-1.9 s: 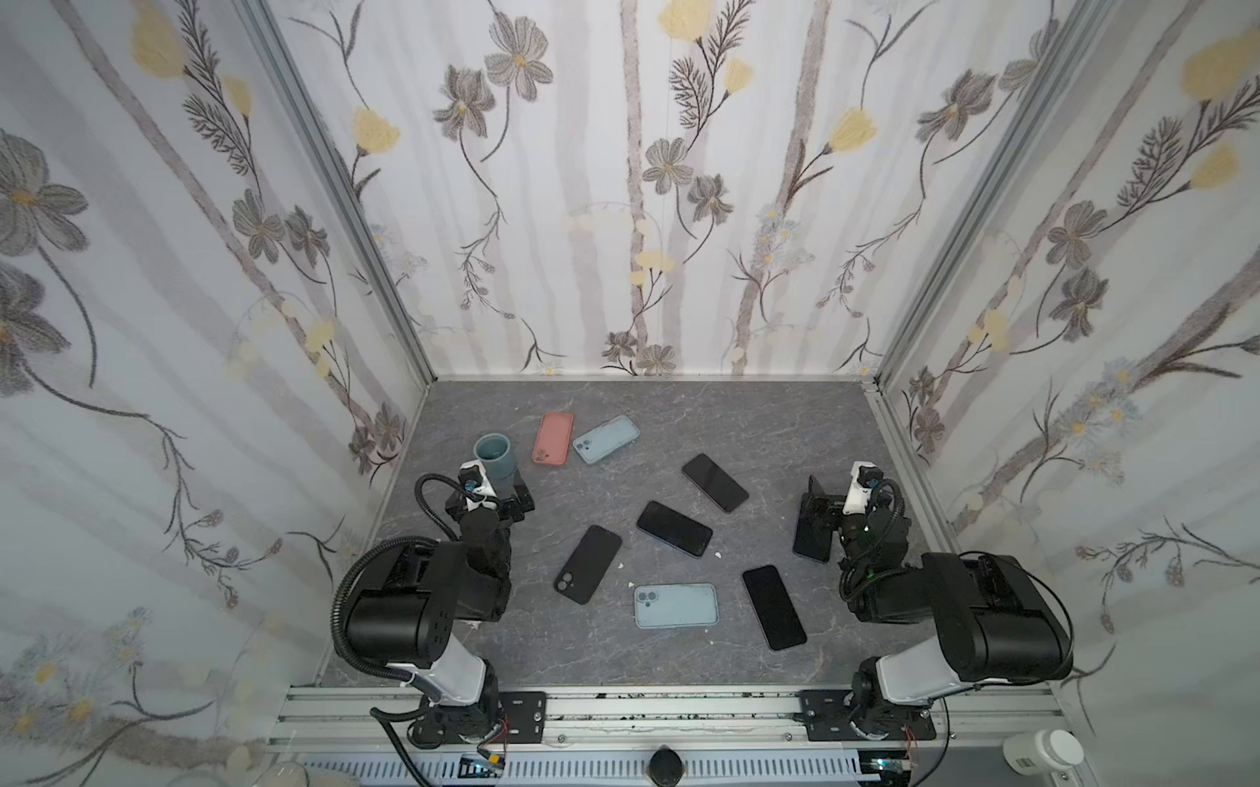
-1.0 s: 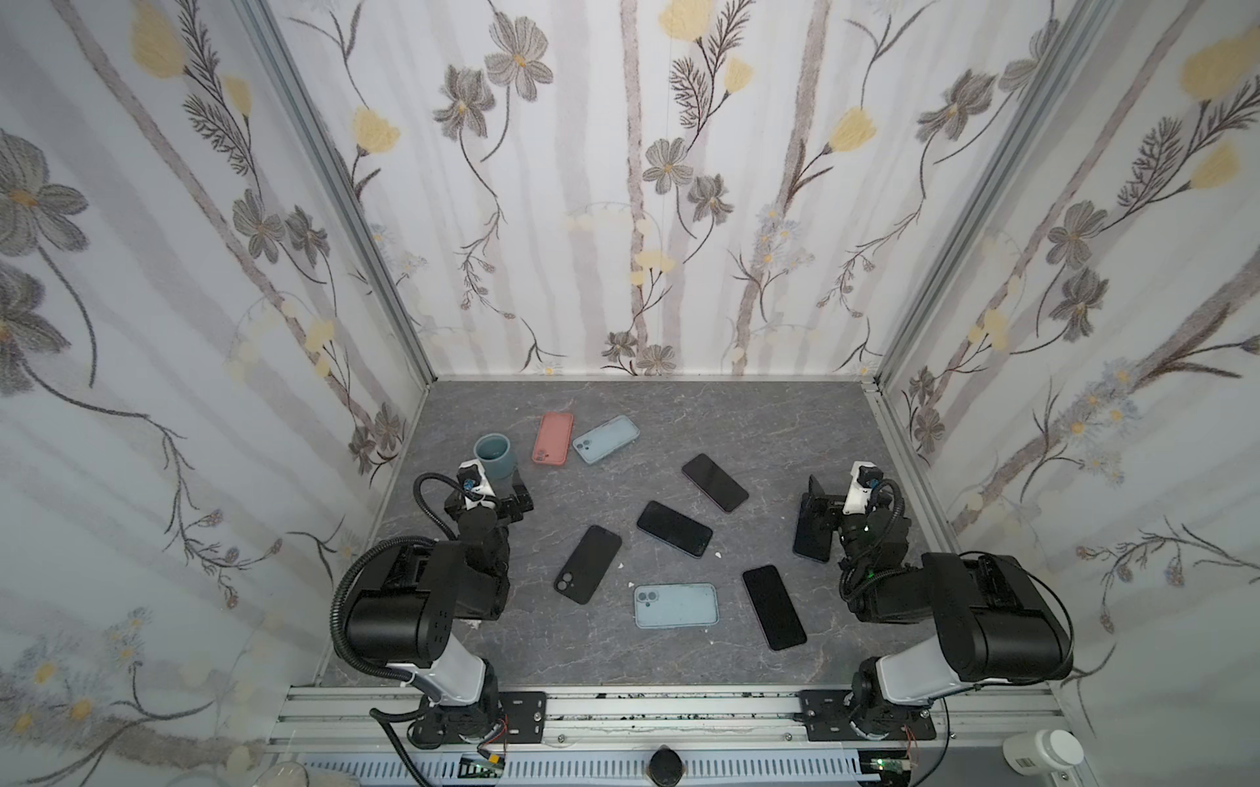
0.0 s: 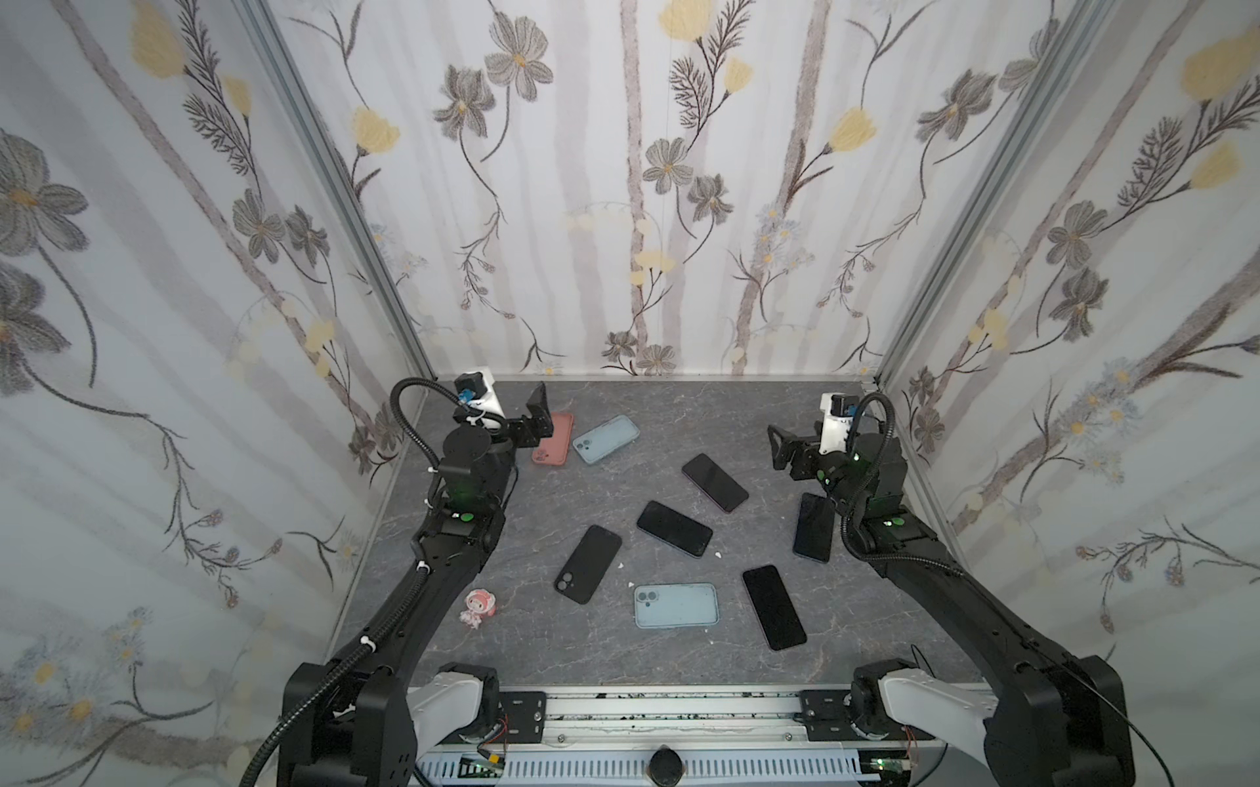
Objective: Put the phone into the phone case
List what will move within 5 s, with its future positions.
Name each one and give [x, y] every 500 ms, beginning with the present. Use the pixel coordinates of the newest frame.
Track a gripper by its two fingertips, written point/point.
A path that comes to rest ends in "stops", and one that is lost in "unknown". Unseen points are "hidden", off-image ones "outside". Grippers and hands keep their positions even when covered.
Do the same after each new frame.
robot's left gripper: [493, 389]/[543, 385] [622, 478]/[659, 510] [621, 521]/[654, 559] [620, 514]/[653, 554] [616, 512]/[651, 551] [615, 512]/[649, 552] [610, 509]/[646, 548] [609, 508]/[645, 547] [611, 509]/[646, 549] [614, 505]/[650, 542] [619, 495]/[658, 525]
robot's right gripper: [769, 429]/[811, 426] [756, 531]/[794, 539] [761, 593]/[801, 601] [753, 613]/[798, 617] [755, 615]/[802, 618] [754, 617]/[802, 619] [750, 617]/[797, 617] [751, 619]/[791, 618] [751, 616]/[787, 615] [752, 615]/[787, 614] [757, 603]/[792, 603]

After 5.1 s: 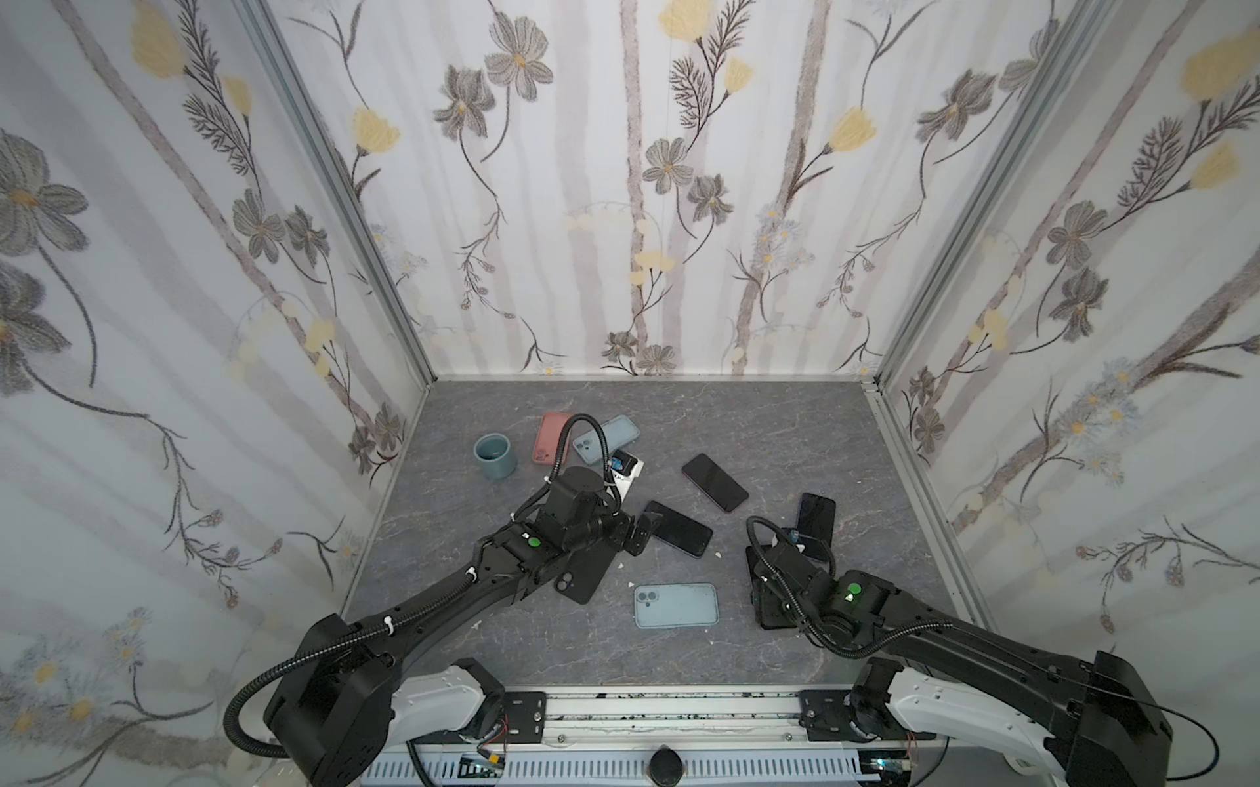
black smartphone: [770, 586] [757, 546] [734, 525] [715, 522] [711, 525] [711, 516] [685, 451] [663, 388] [682, 395] [692, 410] [694, 412]
robot's left gripper: [620, 490]/[661, 517] [664, 452]/[702, 465] [691, 465]/[718, 465] [697, 481]/[714, 481] [707, 492]/[710, 492] [707, 485]/[709, 485] [662, 417]/[664, 417] [622, 377]/[624, 378] [638, 381]/[639, 383] [644, 390]/[644, 392] [643, 392]/[643, 395]
robot's right gripper: [755, 597]/[790, 597] [741, 558]/[775, 554] [718, 541]/[750, 532] [702, 537]/[732, 520] [701, 543]/[731, 524] [703, 536]/[739, 514] [733, 453]/[781, 436] [725, 413]/[740, 403] [704, 424]/[708, 408] [715, 429]/[715, 416] [715, 426]/[715, 425]

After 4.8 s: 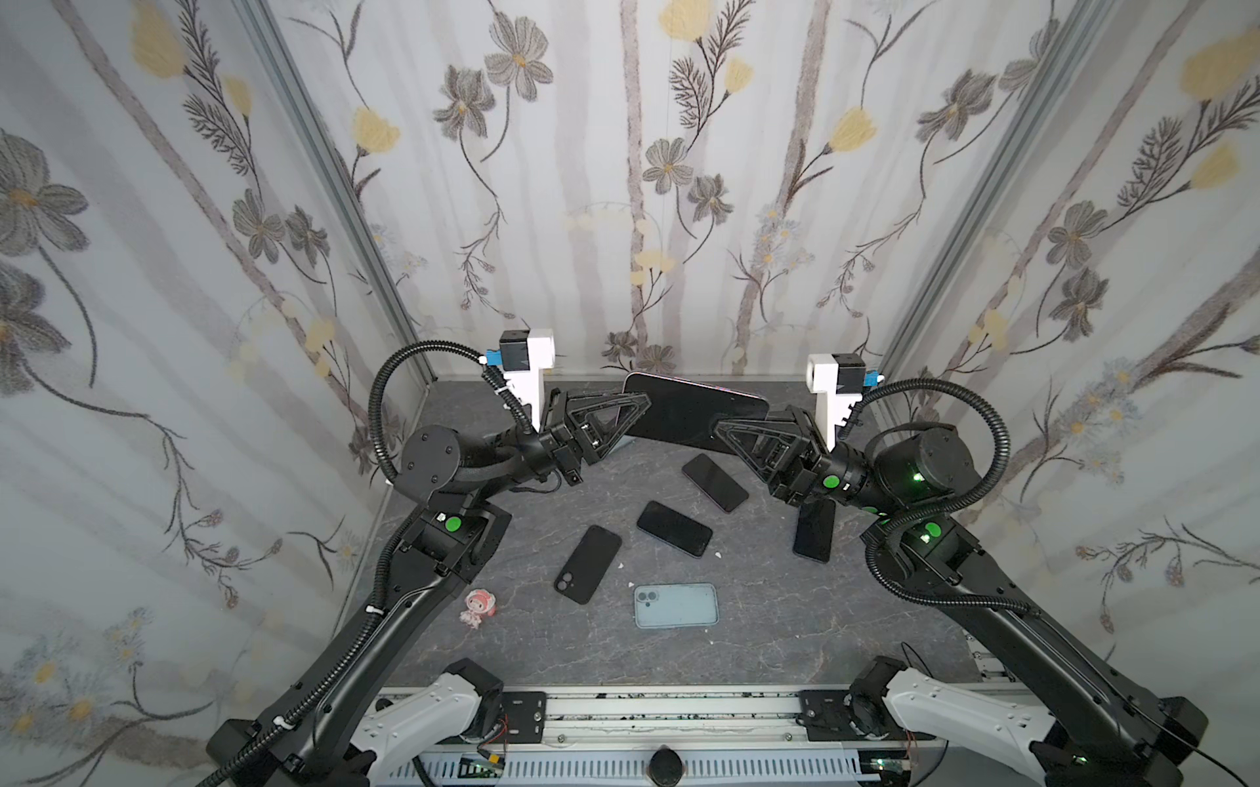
black smartphone: [695, 413] [691, 409] [691, 467] [700, 525] [709, 565] [702, 586] [693, 597] stops
robot's left gripper: [644, 392]/[645, 394] [622, 373]/[633, 395] [580, 403]/[607, 413] [576, 512]/[603, 504] [585, 571]/[610, 560] [611, 588]/[632, 578] [619, 594]/[638, 583] [624, 596]/[643, 585] [622, 603]/[641, 592] stops
robot's right gripper: [716, 427]/[715, 423] [714, 422]/[714, 420] [711, 457]/[712, 455] [716, 533]/[717, 533] [723, 573]/[725, 574] [711, 589]/[712, 590] [702, 599]/[703, 599] stops

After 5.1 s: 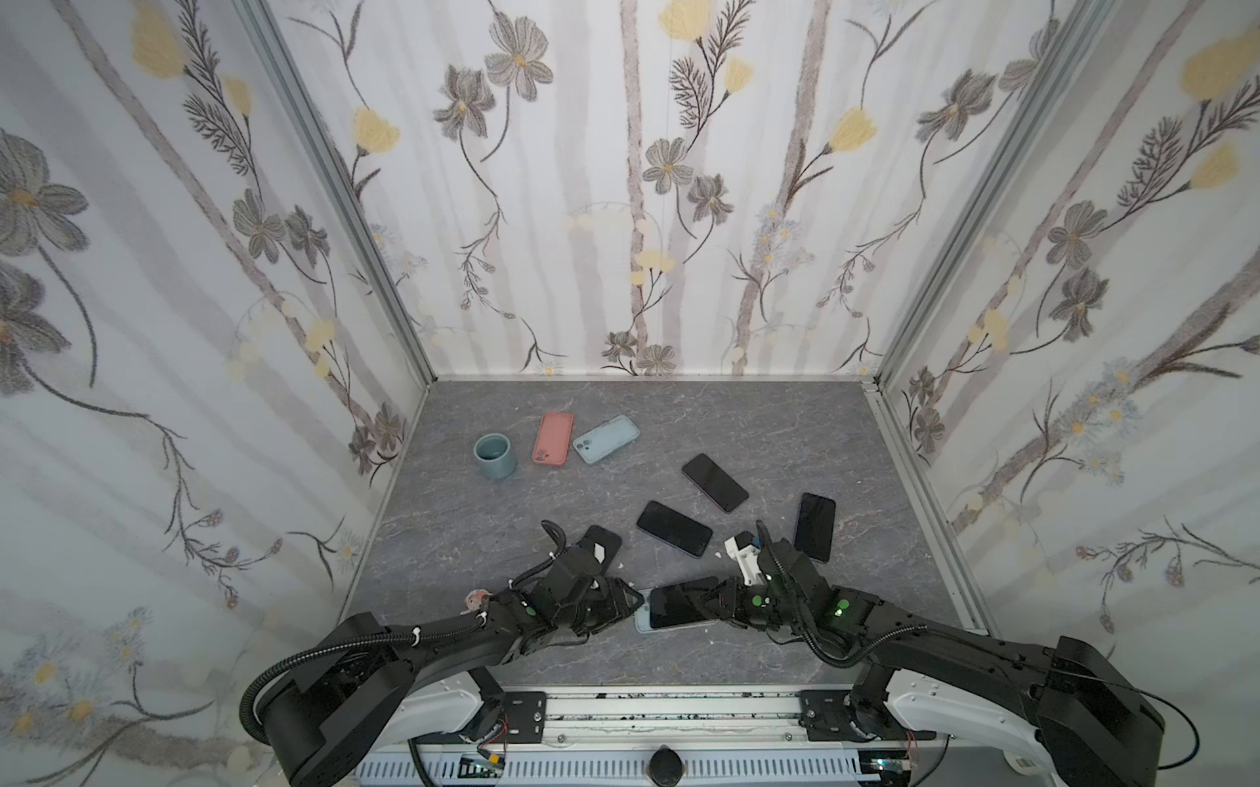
robot's right gripper: [697, 604]/[699, 604] [696, 604]/[698, 604] [698, 607]/[699, 608] [694, 608]/[695, 609] [695, 609]/[696, 610] [700, 613]/[702, 614] [700, 613]/[707, 616] [702, 616]/[718, 622] [705, 614]/[726, 620] [715, 617]/[732, 621] [724, 623]/[730, 625]

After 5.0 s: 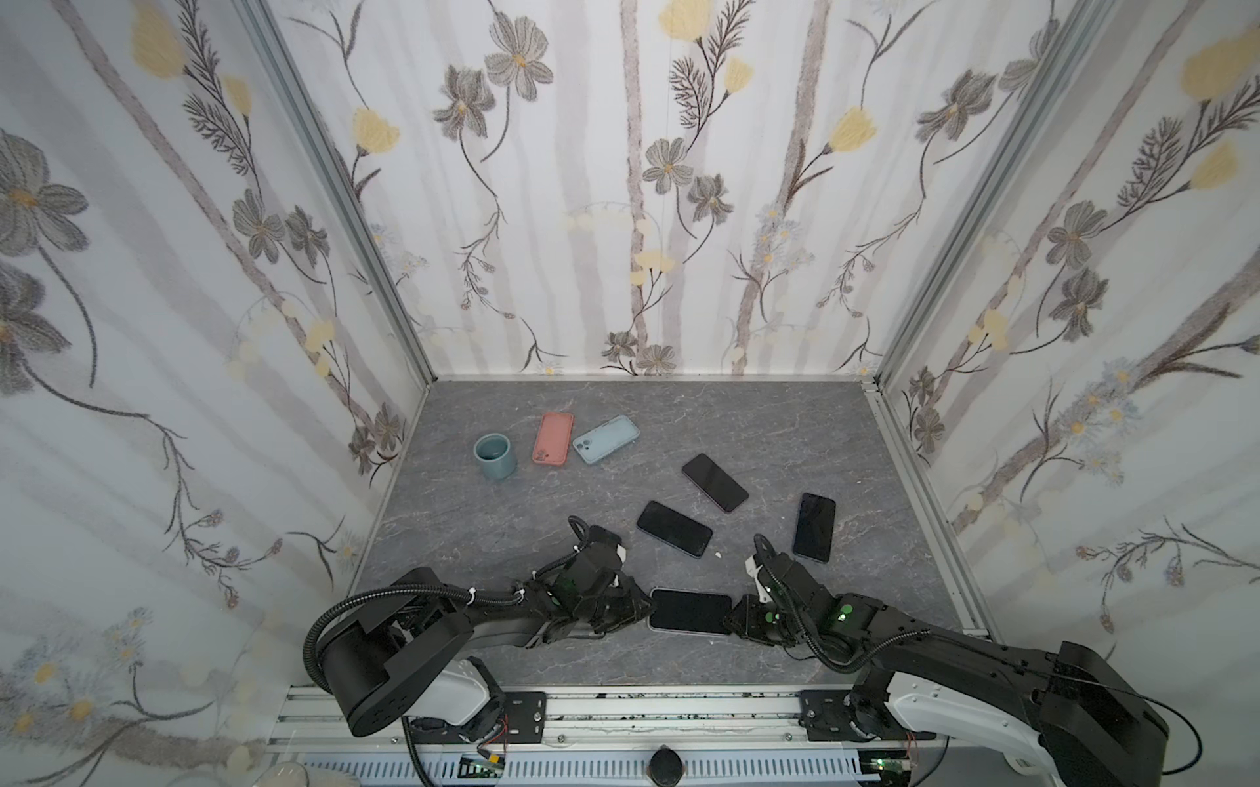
robot's right gripper: [724, 623]/[730, 625] [723, 623]/[728, 625] [719, 618]/[731, 620] [726, 625]/[733, 626] [727, 627]/[732, 628] [727, 630]/[731, 630] [723, 626]/[734, 625] [730, 626]/[738, 625] [729, 630]/[733, 630] [720, 604]/[735, 603] [736, 584]/[746, 584]

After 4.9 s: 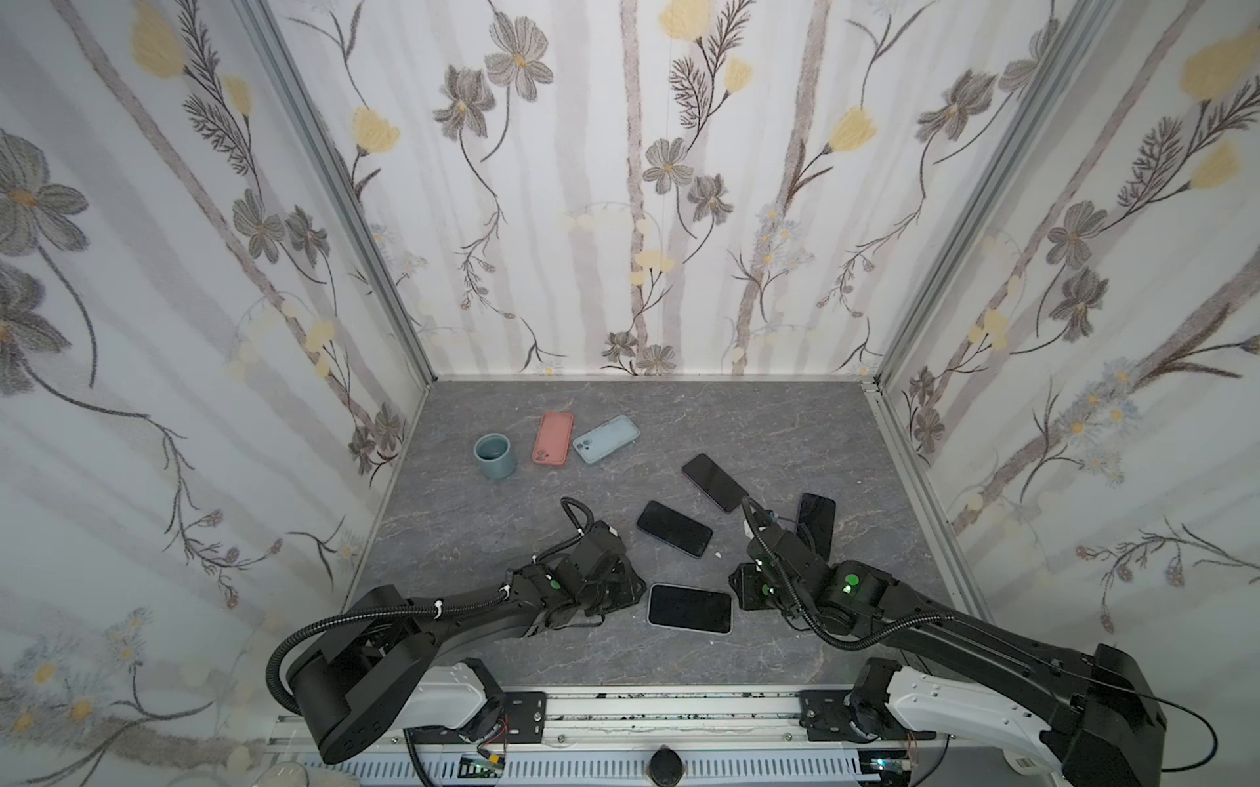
robot's left gripper: [631, 591]/[644, 587] [631, 597]/[644, 593] [638, 599]/[652, 594] [645, 599]/[656, 594] [647, 599]/[659, 594] [648, 599]/[659, 595] [649, 598]/[659, 594] [627, 558]/[644, 554] [596, 525]/[627, 545] [611, 568]/[631, 625] [615, 579]/[631, 638]
robot's right gripper: [731, 580]/[743, 580] [731, 590]/[737, 590] [727, 599]/[731, 599] [729, 602]/[732, 602] [729, 605]/[732, 605] [729, 606]/[732, 606] [727, 603]/[730, 603] [696, 566]/[713, 557] [681, 598]/[695, 560] [690, 638]/[696, 584] [690, 642]/[695, 590]

